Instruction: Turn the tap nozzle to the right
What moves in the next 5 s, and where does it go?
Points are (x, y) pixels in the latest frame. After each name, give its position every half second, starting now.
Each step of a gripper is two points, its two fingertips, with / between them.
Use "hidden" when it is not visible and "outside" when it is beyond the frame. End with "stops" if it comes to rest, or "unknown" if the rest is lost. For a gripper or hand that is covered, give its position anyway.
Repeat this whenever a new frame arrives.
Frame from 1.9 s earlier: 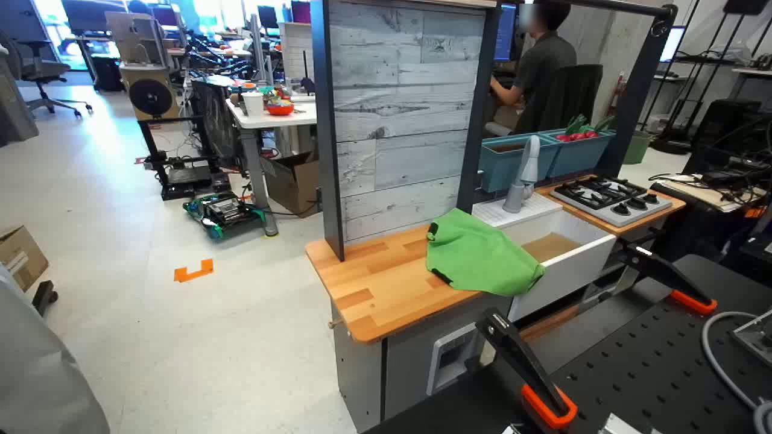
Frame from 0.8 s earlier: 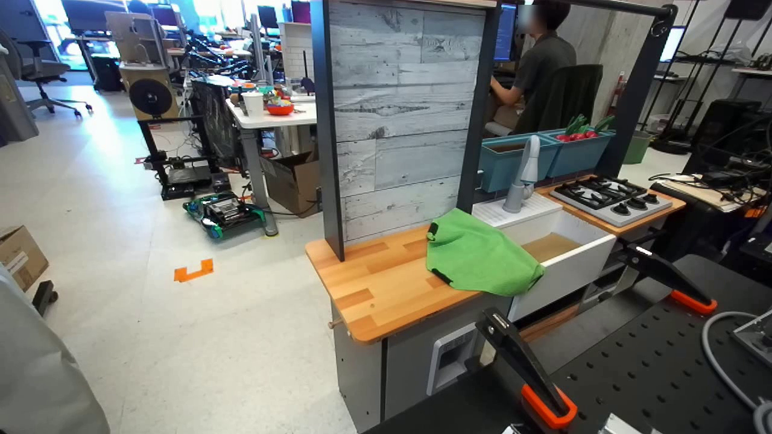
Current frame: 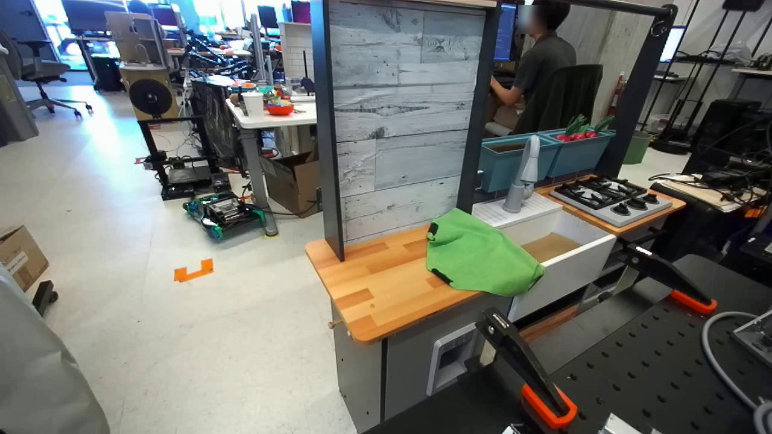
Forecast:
gripper: (738, 9)/outside (709, 27)/(636, 11) (678, 61)/(605, 48) (658, 83)/(592, 72) (609, 97)/(553, 89) (559, 108)/(514, 101) (541, 135)/(500, 128) (546, 149)/(505, 143) (563, 153)/(521, 148) (561, 152)/(521, 148) (551, 159)/(519, 155)

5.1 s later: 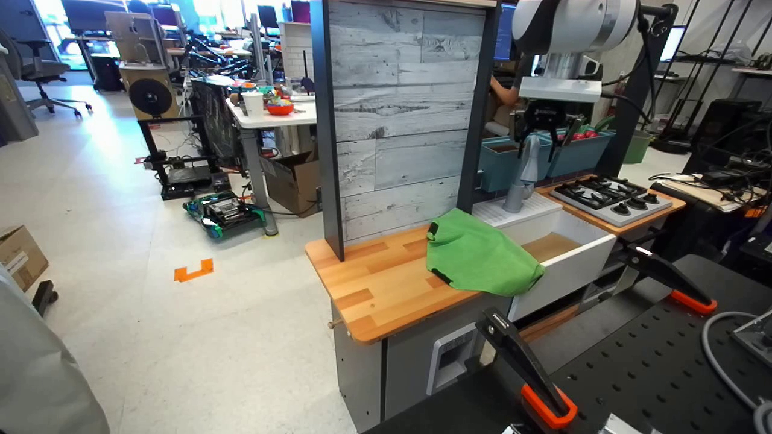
gripper: (548, 160)/(520, 157) (537, 161)/(527, 160) (539, 161)/(529, 160) (544, 161)/(534, 161) (549, 161)/(539, 161) (552, 162)/(542, 161) (553, 162)/(544, 161) (554, 162)/(545, 161) (554, 162)/(545, 161) (569, 160)/(546, 160) (582, 157)/(547, 156)

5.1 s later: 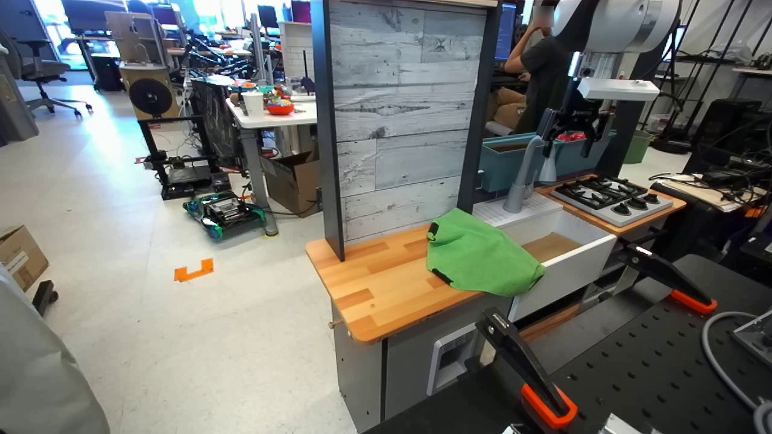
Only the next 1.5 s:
gripper: (582, 157)/(547, 156) (584, 150)/(548, 149) (608, 119)/(570, 118) (628, 98)/(586, 95)

